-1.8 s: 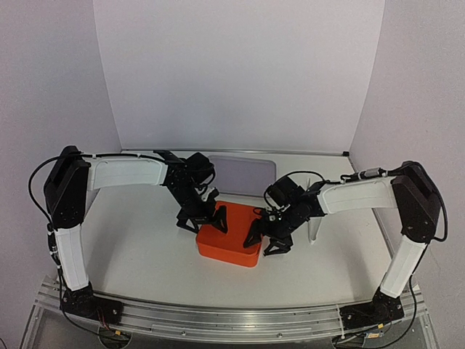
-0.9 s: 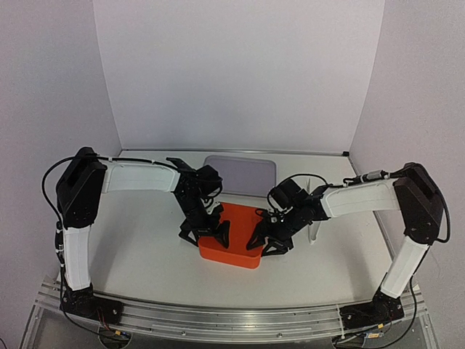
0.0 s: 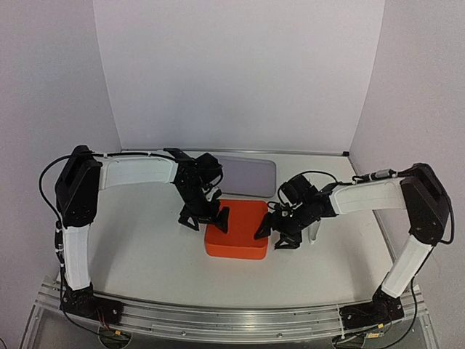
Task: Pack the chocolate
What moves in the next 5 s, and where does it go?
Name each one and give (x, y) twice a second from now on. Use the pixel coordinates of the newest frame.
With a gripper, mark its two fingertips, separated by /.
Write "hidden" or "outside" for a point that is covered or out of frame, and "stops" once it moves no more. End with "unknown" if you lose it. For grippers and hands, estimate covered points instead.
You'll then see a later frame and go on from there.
orange square box with lid: (237, 228) (237, 228) (238, 224) (236, 220) (234, 217) (235, 219) (238, 222) (241, 224) (241, 224) (241, 223) (239, 221)
robot's left gripper: (198, 229)/(225, 231) (196, 202)/(221, 201) (216, 205)/(232, 202) (222, 199)/(237, 197) (223, 197)/(236, 196) (221, 195)/(239, 194) (224, 199)/(243, 197) (225, 202)/(244, 200) stops
robot's right gripper: (256, 236)/(275, 246) (255, 206)/(274, 216) (252, 205)/(268, 214) (257, 204)/(270, 215) (259, 205)/(267, 218) (258, 201)/(269, 212) (260, 203)/(273, 211) (264, 205)/(275, 211) (265, 206)/(274, 211) (266, 210)/(274, 216) (266, 205)/(271, 211)

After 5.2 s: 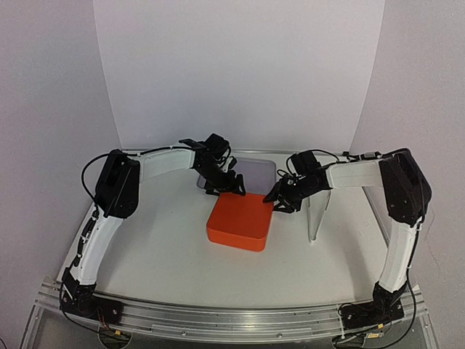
orange square box with lid: (240, 221) (240, 221) (244, 223) (249, 226) (245, 235) (248, 239) (251, 242) (251, 242) (251, 240) (249, 235) (247, 234)
robot's left gripper: (224, 199)/(244, 198) (200, 204)/(226, 204) (206, 246)/(227, 239) (213, 233)/(233, 223) (205, 215)/(226, 207) (201, 223)/(226, 219) (202, 200)/(227, 197) (202, 223)/(228, 220) (218, 238)/(241, 235) (223, 236)/(243, 233) (218, 233)/(238, 231)
robot's right gripper: (264, 202)/(273, 210) (262, 204)/(280, 208) (252, 198)/(269, 199) (263, 214)/(278, 216) (262, 229)/(279, 236) (266, 234)/(284, 242) (271, 242)/(290, 249) (279, 246)/(298, 255) (269, 246)/(286, 255) (270, 249)/(279, 256) (263, 248)/(273, 254)

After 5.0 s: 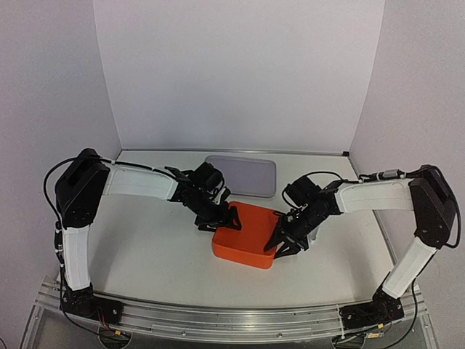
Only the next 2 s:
orange square box with lid: (247, 234) (239, 227) (234, 221) stops
robot's left gripper: (220, 233)/(240, 231) (207, 236)/(229, 234) (205, 217)/(226, 213) (209, 220)/(230, 217) (175, 179)/(202, 171)
robot's right gripper: (265, 250)/(274, 256) (260, 226)/(270, 230) (256, 226)/(265, 230) (256, 229)/(268, 234) (286, 197)/(309, 207)

